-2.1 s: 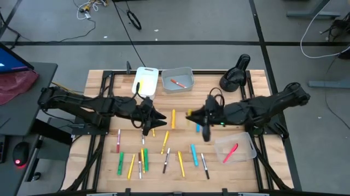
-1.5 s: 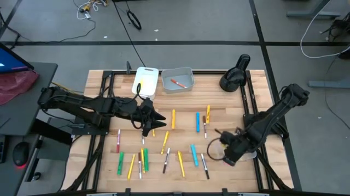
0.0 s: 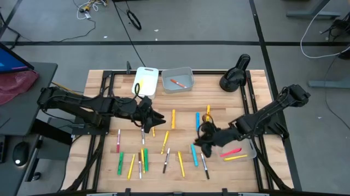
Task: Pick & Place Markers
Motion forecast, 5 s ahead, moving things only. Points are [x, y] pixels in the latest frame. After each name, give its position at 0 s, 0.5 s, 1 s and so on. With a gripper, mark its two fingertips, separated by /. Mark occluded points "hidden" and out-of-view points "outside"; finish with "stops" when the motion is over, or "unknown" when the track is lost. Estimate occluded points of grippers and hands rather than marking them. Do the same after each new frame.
blue marker: [197, 122] [197, 122] [197, 122] [195, 121] [181, 116] [168, 111] [168, 110] [168, 110] [159, 105] hidden hidden
robot's left gripper: [164, 117]/[166, 121] [142, 122]/[145, 125] [134, 121]/[138, 125] [137, 122]/[141, 125] [136, 126]/[140, 129] [149, 121]/[152, 125] [165, 108]/[167, 116] [173, 113]/[174, 119] [168, 115]/[168, 117] [147, 88]/[149, 89] [144, 87]/[147, 88]
robot's right gripper: [193, 143]/[194, 140] [189, 118]/[194, 113] [195, 116]/[202, 112] [194, 118]/[198, 116] [190, 120]/[191, 120] [166, 105]/[166, 104] [167, 103]/[167, 102] [167, 104]/[167, 103] [168, 106]/[168, 103] [172, 109]/[172, 106] [176, 119]/[176, 117]

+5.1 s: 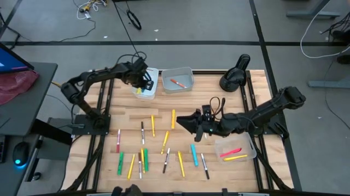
white marker with brown cap: [205, 127] [205, 127] [205, 127] [205, 127] [205, 127] [205, 127] [204, 127] [204, 127] hidden [180, 77] [181, 76]
robot's left gripper: [143, 87]/[146, 88] [144, 86]/[148, 87] [140, 77]/[144, 80] [135, 99]/[139, 102] [144, 106]/[146, 109] [145, 107]/[147, 110] [145, 107]/[148, 110] [146, 110]/[148, 113] [146, 114]/[147, 118] [145, 104]/[148, 108] [141, 93]/[145, 95]
robot's right gripper: [177, 120]/[177, 118] [178, 121]/[178, 119] [177, 122]/[177, 120] [183, 117]/[185, 113] [202, 125]/[209, 122] [201, 130]/[207, 129] [203, 131]/[205, 130] [199, 133]/[199, 133] [179, 116]/[180, 116] [184, 77]/[185, 77] [184, 78]/[185, 77]

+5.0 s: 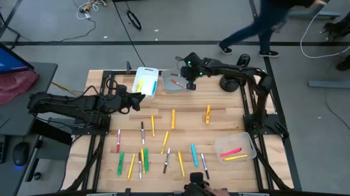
yellow marker: [181, 164] [181, 164] [181, 164] [181, 164] [181, 164] [181, 164] hidden [195, 156] [195, 156] [200, 154] [208, 152]
teal marker: [194, 155] [194, 155] [194, 155] [194, 155] [194, 155] [194, 155] [195, 155] [200, 154] [205, 153] [207, 152] [209, 151]
white marker with black cap: [205, 166] [205, 166] [205, 166] [205, 166] [205, 166] [205, 166] [205, 166] [207, 166] [210, 165] [213, 164] [216, 163]
robot's left gripper: [141, 93]/[145, 95] [141, 92]/[144, 93] [141, 93]/[145, 94] [144, 105]/[147, 109] [143, 113]/[145, 118] [140, 119]/[142, 124] stops
robot's right gripper: [184, 78]/[185, 77] [185, 79]/[185, 76] [179, 77]/[182, 71] [171, 100]/[175, 96] [179, 152]/[183, 149] [179, 173]/[183, 166] [176, 164]/[180, 159] [179, 158]/[182, 155] [189, 155]/[194, 150] [192, 153]/[193, 152] [196, 151]/[196, 151]

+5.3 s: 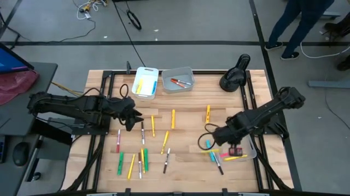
yellow marker: [213, 150] [189, 167] [190, 173] hidden hidden hidden [197, 172] [198, 168] [208, 152] [219, 148] [230, 148]
robot's left gripper: [142, 115]/[144, 119] [144, 109]/[146, 113] [142, 120]/[143, 125] [139, 122]/[140, 127] [139, 122]/[140, 127] [139, 122]/[140, 126] [139, 121]/[140, 126] [140, 117]/[142, 121] [144, 110]/[147, 113] [144, 100]/[147, 103] [144, 100]/[147, 103]
robot's right gripper: [232, 141]/[232, 141] [217, 148]/[217, 148] [182, 183]/[180, 174] [186, 175]/[187, 168] [184, 173]/[185, 170] [184, 178]/[184, 176] [198, 175]/[195, 168] [196, 169]/[195, 168] [198, 152]/[198, 151] [241, 141]/[241, 140] [231, 149]/[231, 147]

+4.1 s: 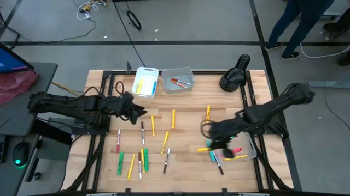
yellow marker: [211, 149] [221, 148] [230, 148] stops
white marker with red cap: [118, 141] [118, 141] [118, 141] [118, 141] [118, 141] [118, 141] [118, 140] [119, 138] [130, 131] [164, 111] [189, 92]
robot's left gripper: [145, 108]/[147, 111] [144, 100]/[147, 103] [144, 101]/[147, 103] [146, 108]/[148, 111] [137, 122]/[141, 123] [120, 136]/[126, 138] [113, 140]/[120, 140] [118, 138]/[120, 138] [128, 134]/[129, 134] [167, 108]/[167, 108] [193, 91]/[193, 92]
robot's right gripper: [210, 150]/[210, 149] [241, 143]/[240, 143] [230, 149]/[230, 146] [229, 147]/[228, 141] [212, 118]/[213, 114] [209, 110]/[211, 106] [209, 112]/[210, 108] [208, 110]/[210, 106] [211, 105]/[213, 102] [206, 108]/[208, 104] [185, 105]/[187, 97]

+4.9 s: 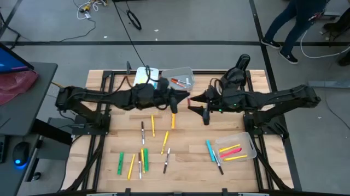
white marker with red cap: [188, 93] [190, 90] [193, 87] hidden hidden hidden [173, 85] stops
robot's left gripper: [189, 92]/[189, 92] [195, 89]/[195, 90] [184, 88]/[186, 92] [147, 71]/[151, 74] [144, 70]/[146, 73] [150, 68]/[151, 70] [150, 69]/[151, 71] [143, 75]/[145, 78] [128, 111]/[132, 113] [120, 147]/[124, 147] [118, 164]/[125, 165]
robot's right gripper: [188, 107]/[190, 99] [189, 99]/[190, 95] [192, 94]/[192, 94] [178, 77]/[179, 77] [174, 77]/[175, 76] [181, 84]/[182, 83] [178, 82]/[180, 80] [174, 76]/[175, 74] [180, 97]/[180, 96] [189, 101]/[189, 100] [189, 101]/[189, 100]

